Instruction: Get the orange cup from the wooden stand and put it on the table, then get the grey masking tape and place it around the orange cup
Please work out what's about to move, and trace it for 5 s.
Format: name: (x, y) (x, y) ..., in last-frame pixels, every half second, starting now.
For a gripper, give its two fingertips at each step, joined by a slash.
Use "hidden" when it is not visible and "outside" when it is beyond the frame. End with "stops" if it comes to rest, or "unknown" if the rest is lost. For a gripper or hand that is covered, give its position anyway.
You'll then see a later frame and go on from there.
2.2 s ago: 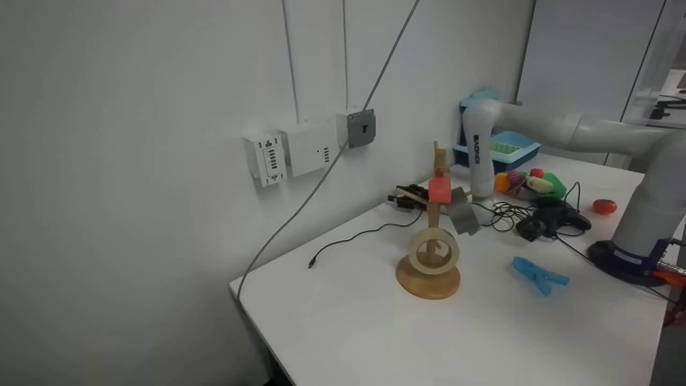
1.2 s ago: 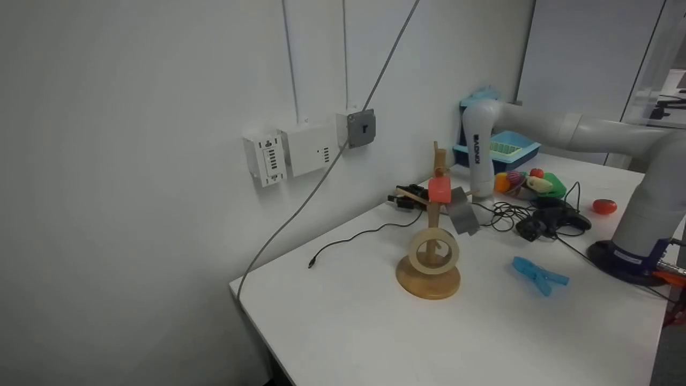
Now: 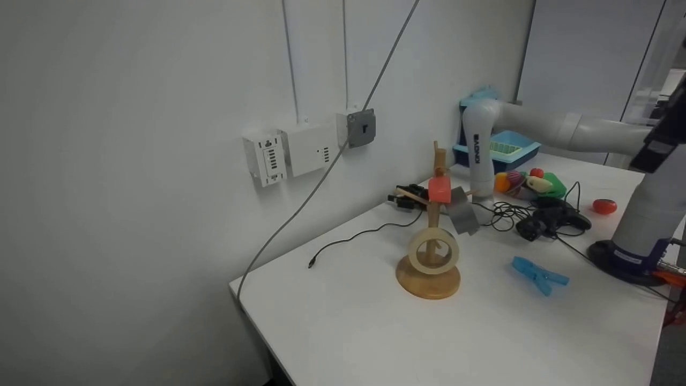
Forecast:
gripper: (654, 143)/(643, 166) (620, 145)/(605, 166) (611, 154)/(595, 176) (563, 180)/(546, 203) (509, 183)/(489, 204) (475, 192)/(455, 210) (459, 189)/(440, 206) (458, 193)/(441, 206) (454, 191)/(438, 203) (447, 192)/(437, 200) (441, 198)/(440, 199)

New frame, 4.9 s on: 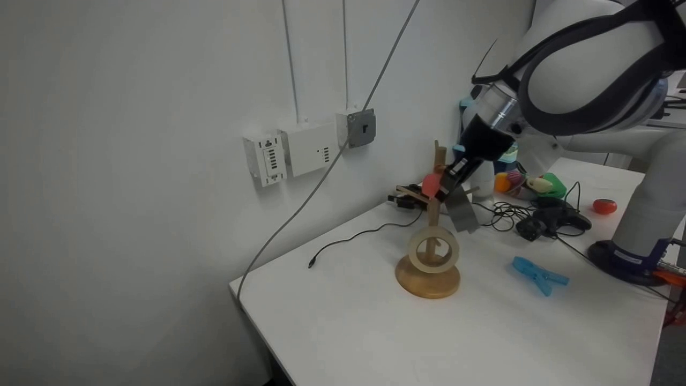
orange cup: (433, 184) (429, 184) (423, 187) (425, 185) (424, 176) (423, 175) (429, 207) (490, 259) (541, 284) (543, 295) (546, 307)
gripper: (441, 198)/(439, 199) (439, 198)/(438, 198) (434, 202)/(433, 203) (436, 201)/(435, 201) (435, 194)/(434, 195) (433, 186)/(432, 187) (441, 226)/(440, 226) (512, 277)/(511, 278) (562, 298)/(561, 299) (573, 316)/(572, 316) (558, 321)/(557, 322)

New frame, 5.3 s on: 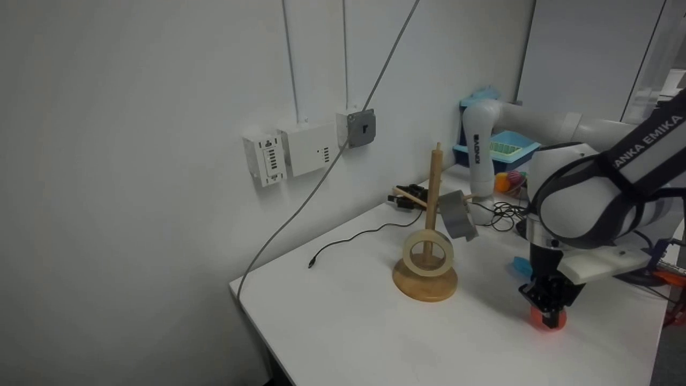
orange cup: (548, 315) (544, 311) (541, 305) stops
gripper: (552, 324)/(551, 324) (551, 321)/(544, 323) (558, 308)/(531, 318) (546, 282)/(517, 299) (533, 255)/(506, 275) (537, 234)/(515, 257) (536, 213)/(521, 238) (537, 217)/(522, 243) (518, 218)/(503, 242) (500, 217)/(485, 240) (489, 218)/(472, 240)

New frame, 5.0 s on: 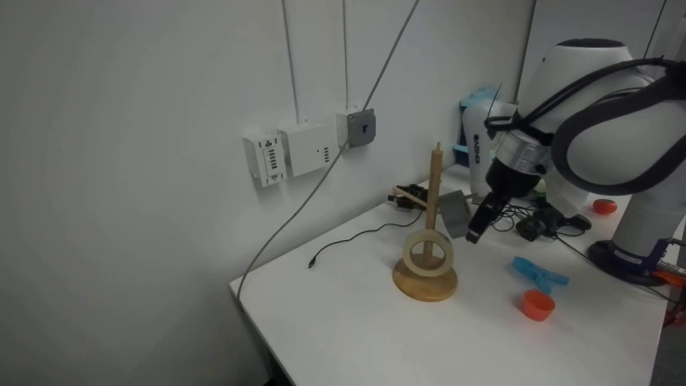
grey tape roll: (457, 214) (457, 214) (457, 215) (458, 215) (459, 214) (460, 213) (460, 211) (467, 204) (477, 196) (498, 206) (525, 223)
gripper: (489, 218)/(472, 240) (477, 223)/(461, 246) (467, 223)/(452, 242) (458, 228)/(454, 235) (457, 225)/(453, 230) (457, 225)/(453, 229) (456, 223)/(453, 228) (460, 216)/(457, 221) (472, 207)/(468, 212) (497, 201)/(493, 207) (529, 219)/(526, 225)

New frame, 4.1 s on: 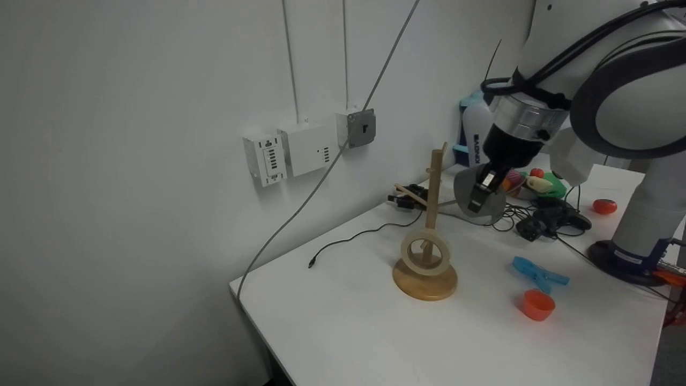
grey tape roll: (479, 194) (505, 211) (532, 228) (556, 246) (553, 278) (556, 277) (551, 280) (544, 285) stops
gripper: (477, 204)/(473, 209) (506, 204)/(502, 209) (538, 229)/(535, 235) (556, 259)/(553, 265) (552, 290)/(548, 296) (553, 288)/(549, 294) (550, 288)/(546, 294) (540, 294)/(536, 300) stops

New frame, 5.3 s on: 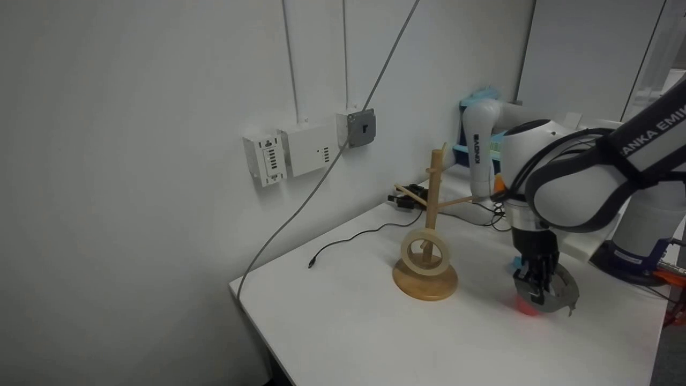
grey tape roll: (547, 287) (545, 290) (539, 294) (536, 297) (528, 299) stops
gripper: (544, 295)/(539, 301) (542, 300)/(538, 305) (537, 302)/(533, 308) (534, 304)/(530, 310) (536, 293)/(522, 311) (532, 281)/(513, 304) (524, 265)/(504, 288) (528, 254)/(508, 276) (551, 242)/(530, 264) (570, 227)/(547, 248) (569, 213)/(544, 233)

